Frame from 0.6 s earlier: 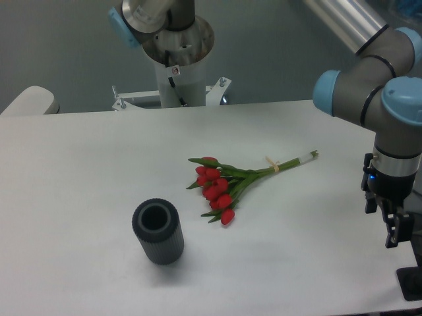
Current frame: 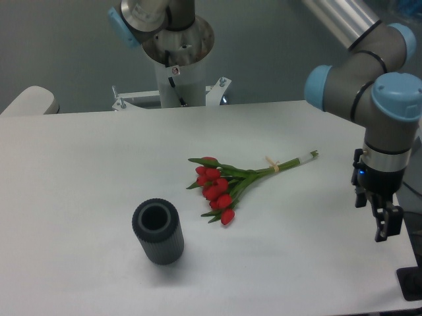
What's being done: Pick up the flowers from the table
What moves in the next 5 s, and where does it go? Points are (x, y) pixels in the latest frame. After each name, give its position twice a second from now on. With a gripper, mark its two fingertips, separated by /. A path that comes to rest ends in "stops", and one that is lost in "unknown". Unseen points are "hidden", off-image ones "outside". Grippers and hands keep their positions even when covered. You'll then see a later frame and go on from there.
red tulip bouquet: (239, 182) (239, 182) (239, 182) (239, 182) (239, 182) (239, 182) (239, 182) (240, 184) (249, 194) (257, 197) (263, 193)
gripper: (385, 240)/(366, 208) (345, 213)/(316, 187) (317, 178)/(292, 153) (276, 187)/(255, 161) (266, 186)/(245, 160) (256, 185)/(236, 161) (251, 191)/(231, 167) (245, 188)/(240, 181) (256, 197)/(250, 191) (263, 208)/(256, 201) (269, 206)/(259, 199)

